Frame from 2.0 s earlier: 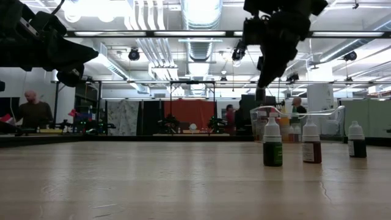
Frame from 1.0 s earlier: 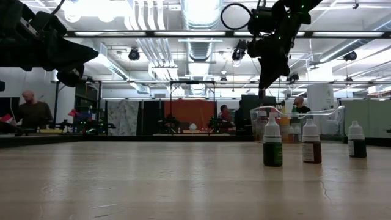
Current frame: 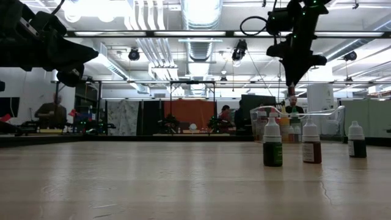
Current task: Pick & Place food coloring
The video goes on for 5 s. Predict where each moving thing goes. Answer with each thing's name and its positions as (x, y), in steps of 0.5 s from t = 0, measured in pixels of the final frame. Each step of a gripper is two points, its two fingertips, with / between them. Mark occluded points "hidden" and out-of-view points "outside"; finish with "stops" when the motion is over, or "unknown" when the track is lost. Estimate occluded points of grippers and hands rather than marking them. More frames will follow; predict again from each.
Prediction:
pink food coloring bottle: (291, 89) (308, 99) (308, 102) (309, 106) (312, 108) (319, 111) (327, 113) (331, 118) (330, 123) (329, 123) (326, 123)
right gripper: (288, 86)/(294, 86) (304, 97)/(311, 97) (305, 100)/(312, 100) (305, 103)/(312, 103) (308, 106)/(316, 106) (315, 109)/(323, 108) (323, 111)/(330, 110) (326, 116)/(334, 115) (327, 122)/(335, 121) (326, 122)/(333, 122) (322, 121)/(330, 121)

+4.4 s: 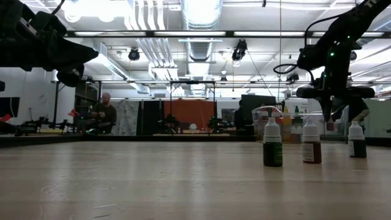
pink food coloring bottle: (330, 123) (326, 123) (323, 122) (319, 122) (322, 128) (324, 131) (325, 133) stops
right gripper: (326, 122)/(334, 122) (323, 121)/(330, 121) (319, 121)/(326, 121) (315, 120)/(323, 121) (318, 127)/(326, 126) (320, 129)/(328, 129) (320, 129)/(328, 129) (316, 123)/(326, 124) (310, 103)/(318, 106) (300, 86)/(307, 90) (285, 73)/(289, 80)

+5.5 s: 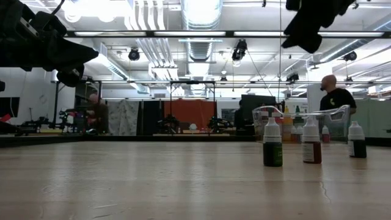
right gripper: (284, 33)/(283, 47) (293, 34)/(294, 44) (302, 35)/(305, 41) (318, 57)/(332, 57) (335, 83)/(364, 78) (342, 106)/(376, 101) (341, 126)/(375, 126) (341, 135)/(375, 136) (343, 136)/(375, 137) (344, 136)/(373, 137) (346, 134)/(370, 136)

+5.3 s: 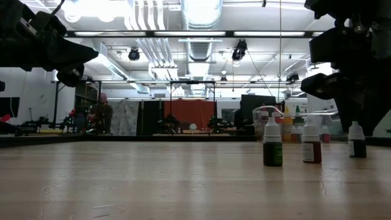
dark food coloring bottle: (357, 141) (358, 141) (338, 113) (290, 88) (281, 86) (283, 90) (285, 99) (286, 113) (289, 123) (291, 131) (293, 133)
right gripper: (346, 133)/(370, 136) (349, 133)/(368, 136) (330, 107)/(344, 108) (286, 80)/(292, 81) (278, 80)/(283, 80) (280, 85)/(285, 85) (282, 95)/(288, 95) (283, 109)/(289, 109) (285, 119)/(292, 119) (288, 126)/(295, 126) (289, 128)/(296, 128)

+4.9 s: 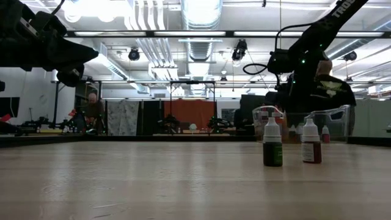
right gripper: (289, 128)/(296, 128) (289, 128)/(296, 128) (288, 128)/(295, 128) (286, 128)/(294, 128) (285, 128)/(293, 129) (281, 123)/(289, 125) (274, 110)/(281, 113) (267, 88)/(273, 92) (268, 81)/(271, 89) (275, 68)/(279, 71) (316, 17)/(331, 25)

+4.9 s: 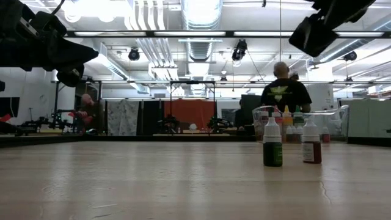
right gripper: (311, 20)/(325, 28) (345, 2)/(367, 7) outside outside (298, 88)/(328, 76) (297, 123)/(327, 120) (297, 141)/(327, 142) (296, 139)/(325, 138) (296, 137)/(323, 136) (299, 137)/(318, 137) (299, 133)/(315, 133)

